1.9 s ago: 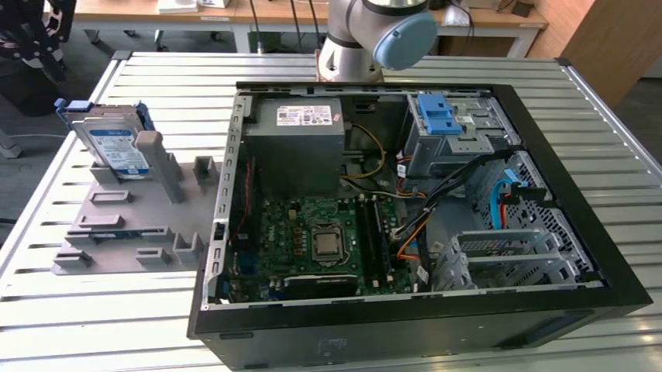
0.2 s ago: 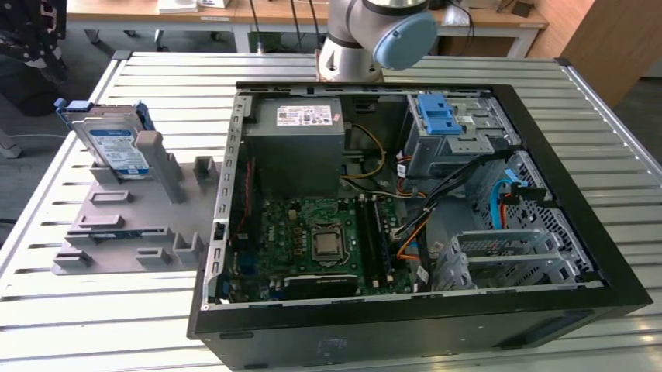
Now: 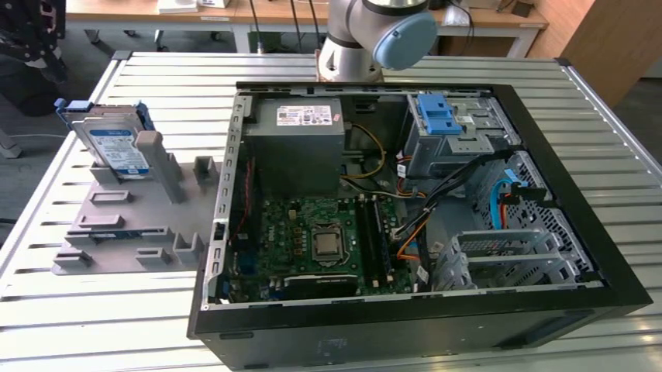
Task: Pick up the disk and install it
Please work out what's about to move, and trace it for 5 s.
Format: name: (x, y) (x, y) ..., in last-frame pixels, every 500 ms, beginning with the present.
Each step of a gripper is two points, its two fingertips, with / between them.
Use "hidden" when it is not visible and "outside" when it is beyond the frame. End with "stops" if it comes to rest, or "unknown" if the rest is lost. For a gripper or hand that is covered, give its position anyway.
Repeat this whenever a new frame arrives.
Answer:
gripper: (61, 84)/(61, 85) (61, 84)/(61, 85) (61, 84)/(61, 85) (61, 84)/(61, 85) (61, 84)/(61, 85) (61, 85)/(61, 85) (66, 86)/(62, 91) (79, 87)/(64, 109) (81, 88)/(66, 113) (84, 92)/(69, 118) (85, 95)/(71, 120)

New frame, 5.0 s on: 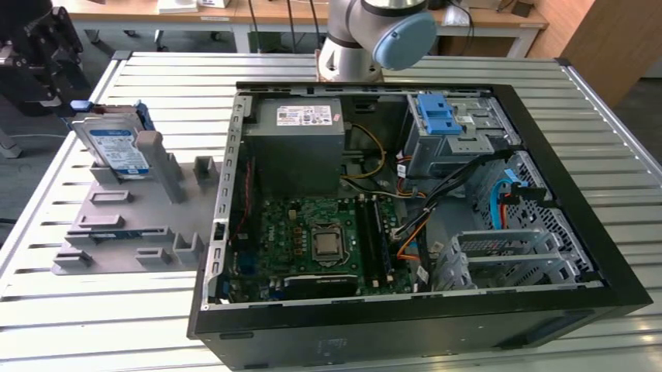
gripper: (85, 95)/(71, 120) (86, 97)/(72, 122) (89, 101)/(75, 127) (92, 110)/(81, 132) (94, 117)/(85, 136) (95, 119)/(86, 138) stops

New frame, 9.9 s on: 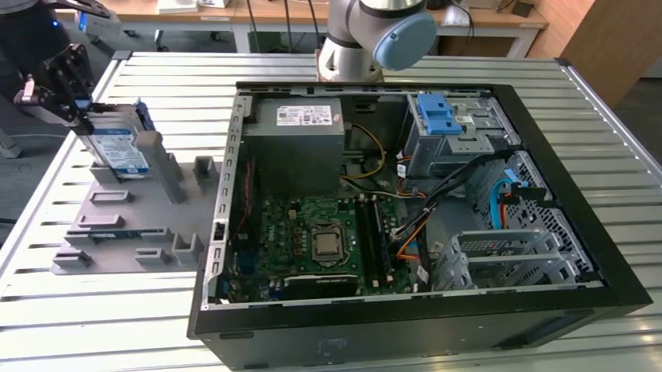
hard disk in blue caddy: (118, 139) (116, 137) (115, 134) (114, 133) (113, 131) (112, 129) (107, 122) (105, 118) (104, 117) stops
gripper: (94, 125)/(88, 137) (91, 120)/(84, 132) (91, 120)/(84, 132) (91, 119)/(83, 132) (89, 117)/(82, 129) (87, 113)/(79, 126) (82, 106)/(74, 118) (78, 100)/(70, 113) (78, 99)/(70, 112) (76, 97)/(68, 110) (75, 95)/(66, 107)

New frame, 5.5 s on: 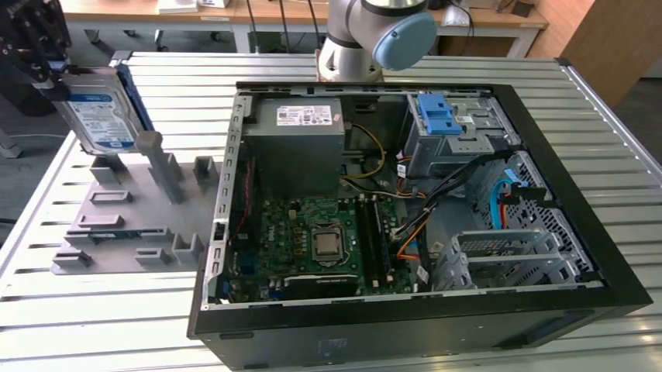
hard disk in blue caddy: (100, 111) (96, 103) (95, 101) (93, 99) (92, 96) (90, 92) (87, 88) (85, 83) (83, 80) (81, 78) (80, 75)
gripper: (73, 92)/(64, 104) (68, 85)/(60, 97) (66, 81)/(57, 94) (64, 79)/(55, 91) (63, 76)/(53, 88) (61, 74)/(51, 86) (56, 67)/(46, 79) (52, 60)/(42, 72) (50, 58)/(40, 70) (48, 54)/(37, 66) (47, 52)/(36, 64)

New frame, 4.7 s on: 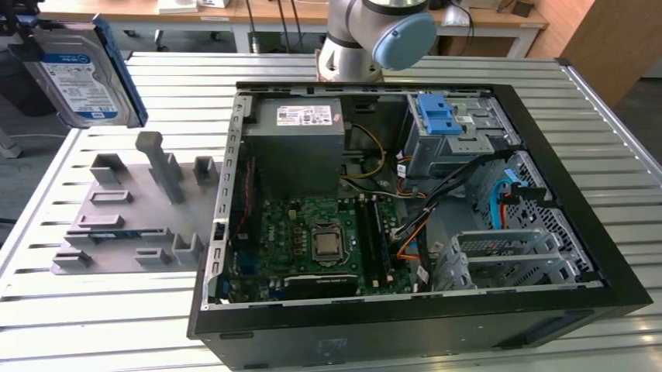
hard disk in blue caddy: (81, 76) (80, 74) (78, 72) (77, 70) (76, 68) (75, 66) (73, 64) (72, 62) (71, 60) stops
gripper: (47, 53)/(37, 65) (46, 51)/(35, 63) (44, 48)/(33, 60) (43, 46)/(32, 58) (41, 43)/(30, 55) (40, 41)/(28, 53) (38, 39)/(27, 51) (37, 37)/(25, 48) (35, 34)/(23, 46) (33, 31)/(21, 43) (32, 29)/(20, 41)

